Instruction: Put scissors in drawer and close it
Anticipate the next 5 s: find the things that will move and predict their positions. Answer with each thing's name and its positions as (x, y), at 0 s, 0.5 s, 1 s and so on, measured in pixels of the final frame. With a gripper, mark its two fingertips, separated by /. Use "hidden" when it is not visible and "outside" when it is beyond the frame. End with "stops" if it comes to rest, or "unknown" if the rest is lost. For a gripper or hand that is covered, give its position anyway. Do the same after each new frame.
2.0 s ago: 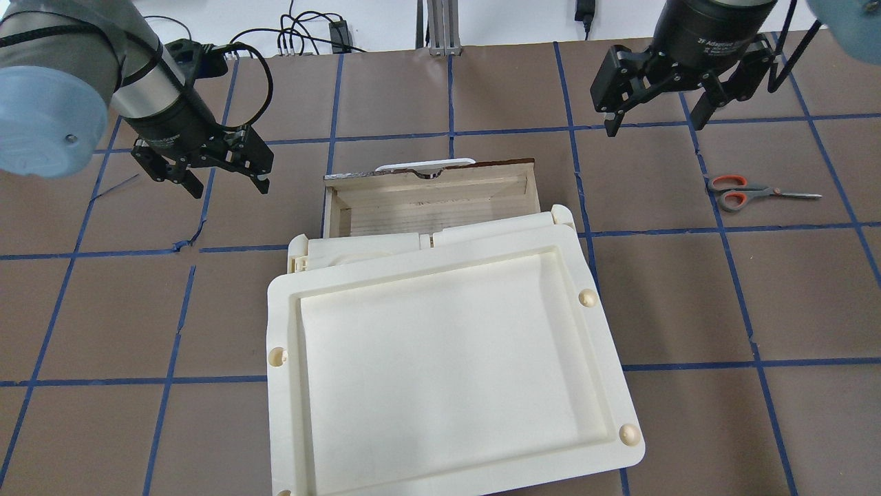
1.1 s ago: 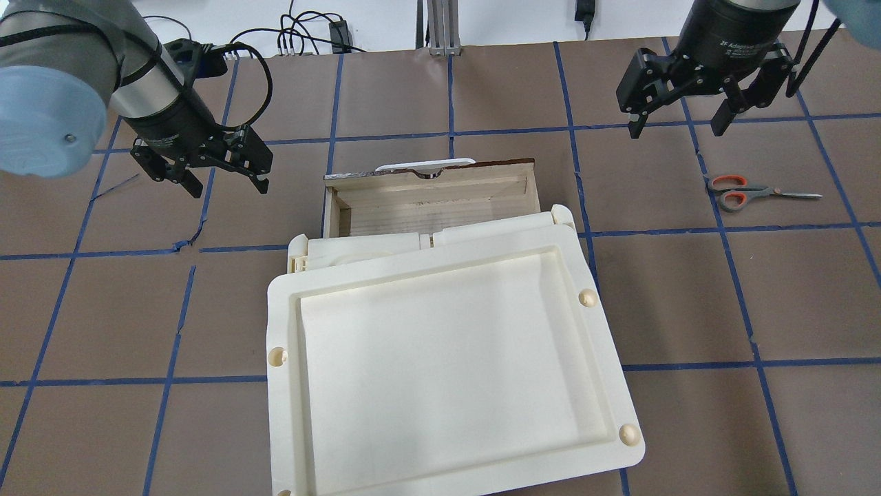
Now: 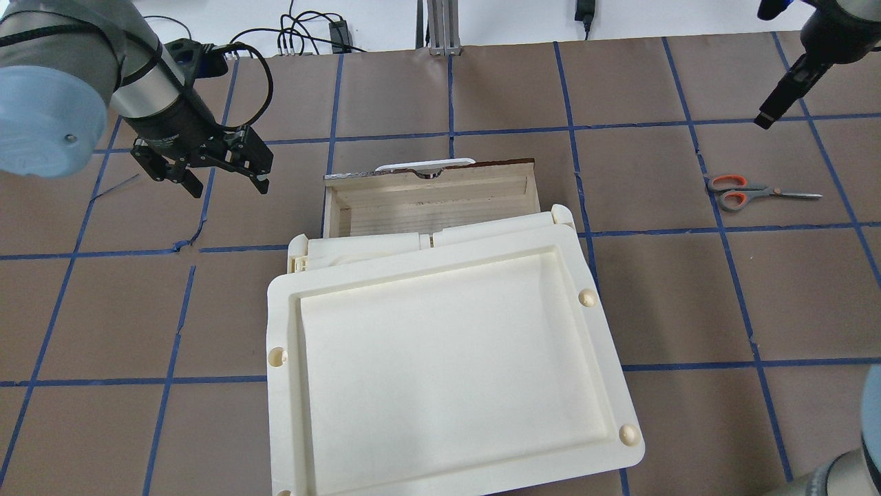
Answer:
orange-handled scissors: (756, 193) (756, 193) (756, 193) (756, 193) (756, 193) (756, 193) (757, 151) (687, 115) (563, 120) (460, 149) (443, 169)
robot's left gripper: (202, 192)/(263, 187) (202, 192)/(263, 187) (202, 192)/(263, 188) (202, 192)/(263, 188) (202, 193)/(263, 188) (202, 193)/(263, 188) (201, 193)/(262, 188) (201, 192)/(262, 188) (193, 188)/(254, 183) (169, 173)/(231, 165) (175, 176)/(237, 169)
robot's right gripper: (762, 123)/(796, 88) (781, 154)/(789, 109) (781, 185)/(775, 141) (771, 201)/(765, 160) (766, 207)/(760, 171) (763, 196)/(760, 182) (766, 156)/(765, 141) (698, 113)/(697, 96) (553, 131)/(552, 113) (467, 158)/(466, 140) (430, 190)/(429, 172)

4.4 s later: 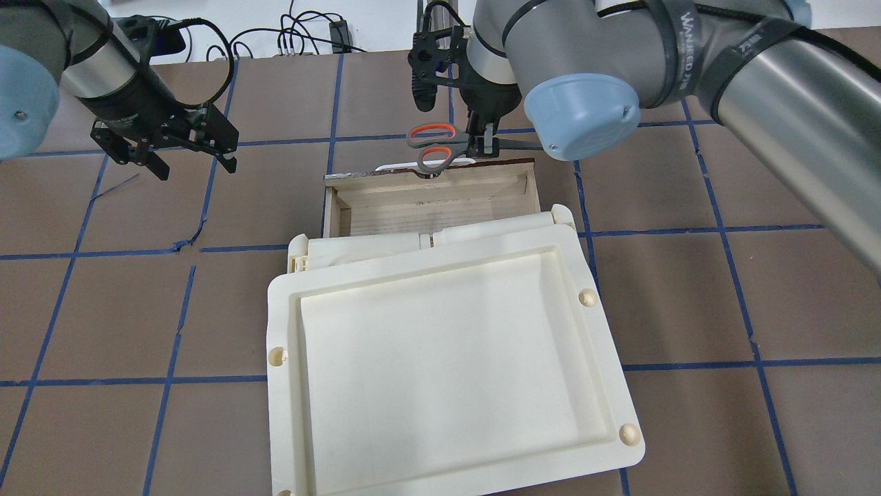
orange-handled scissors: (463, 146) (446, 166) (430, 185) (415, 205) (418, 218) (419, 223) stops
robot's left gripper: (170, 176)/(232, 168) (174, 175)/(236, 168) (175, 178)/(237, 172) (175, 184)/(236, 178) (180, 190)/(241, 183) (184, 197)/(244, 191) (175, 184)/(236, 178) (178, 189)/(238, 183) (153, 167)/(216, 166) (210, 138)/(263, 134) (268, 143)/(316, 134)
robot's right gripper: (477, 153)/(477, 134) (432, 187)/(431, 168) (425, 203)/(424, 186) (427, 216)/(426, 199) (430, 225)/(428, 208) (432, 233)/(431, 216) (431, 242)/(428, 207) (433, 204)/(435, 157) (510, 147)/(537, 99) (581, 124)/(645, 98) (598, 144)/(673, 135)

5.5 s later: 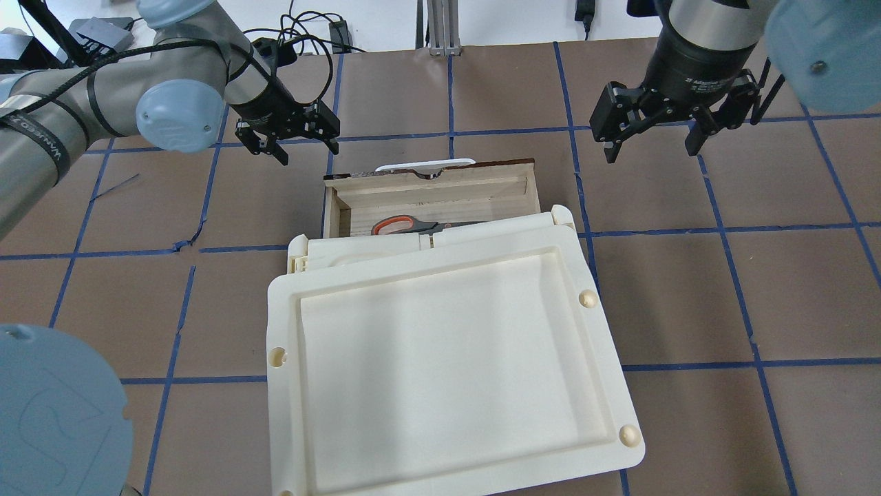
wooden drawer with white handle: (432, 205) (432, 205) (432, 206) (427, 216) (428, 231) (429, 245) (429, 260) (429, 272) hidden hidden hidden
robot's left gripper: (291, 161)/(336, 148) (303, 179)/(348, 162) (299, 195)/(345, 177) (293, 213)/(341, 195) (291, 228)/(340, 208) (288, 245)/(340, 223) (286, 261)/(340, 238) (286, 272)/(341, 248) (287, 278)/(342, 255) (281, 224)/(333, 201) (223, 160)/(283, 145)

